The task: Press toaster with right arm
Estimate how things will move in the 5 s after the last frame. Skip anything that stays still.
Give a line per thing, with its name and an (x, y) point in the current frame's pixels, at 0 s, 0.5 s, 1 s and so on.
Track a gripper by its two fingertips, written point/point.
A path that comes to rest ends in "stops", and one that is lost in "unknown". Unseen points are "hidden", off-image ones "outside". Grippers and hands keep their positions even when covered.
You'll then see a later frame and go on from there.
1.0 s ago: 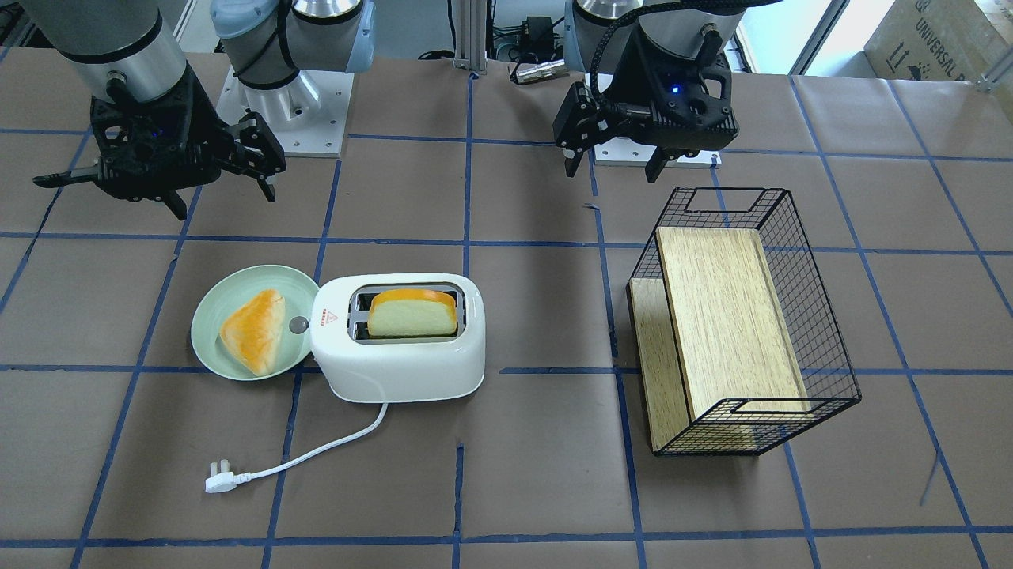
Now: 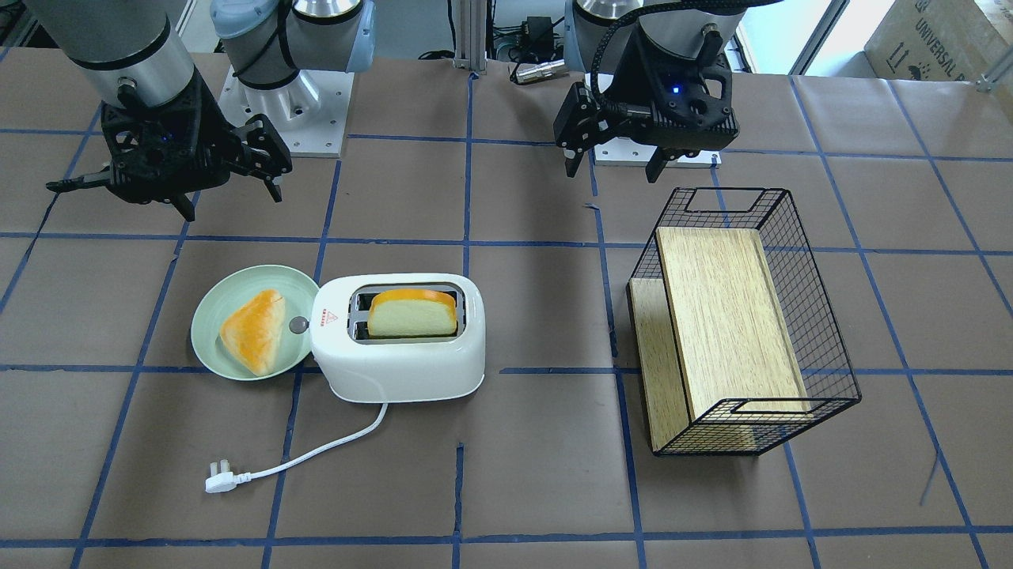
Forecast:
left gripper: (192, 220)/(279, 201) (206, 271)/(277, 234) (222, 320)/(276, 267) (246, 324)/(278, 292) (268, 327)/(281, 314) (278, 329)/(289, 318) (288, 330)/(296, 322) (289, 333)/(297, 326) (291, 337)/(298, 329) (292, 341)/(300, 333) (293, 345)/(301, 337)

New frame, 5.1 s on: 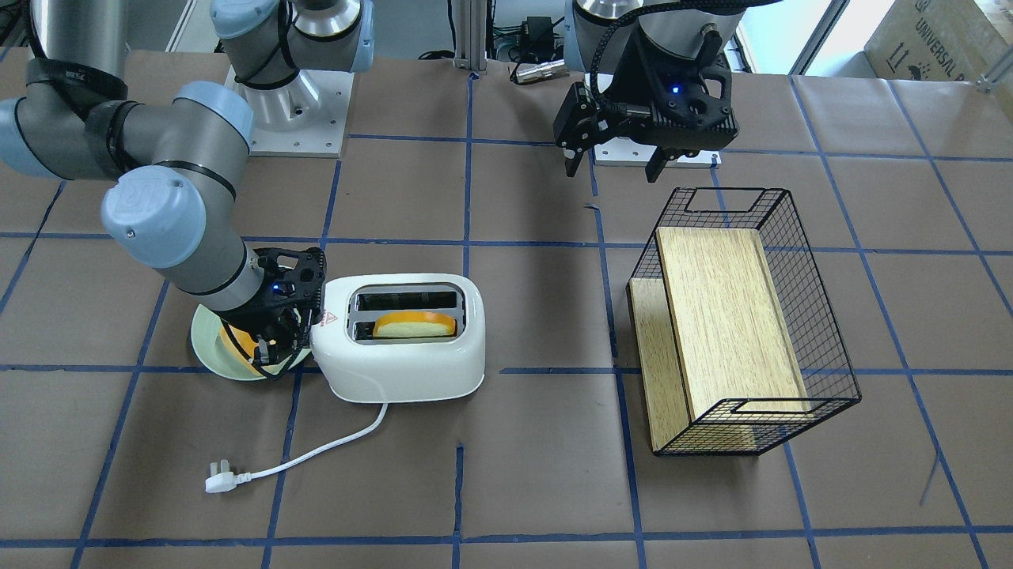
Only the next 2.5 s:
bread slice with orange crust: (413, 337) (412, 319) stops
left gripper: (293, 346)/(301, 338) (286, 333)/(295, 322) (263, 303)/(294, 283) (239, 271)/(294, 241) (213, 239)/(289, 209) (195, 217)/(282, 198)

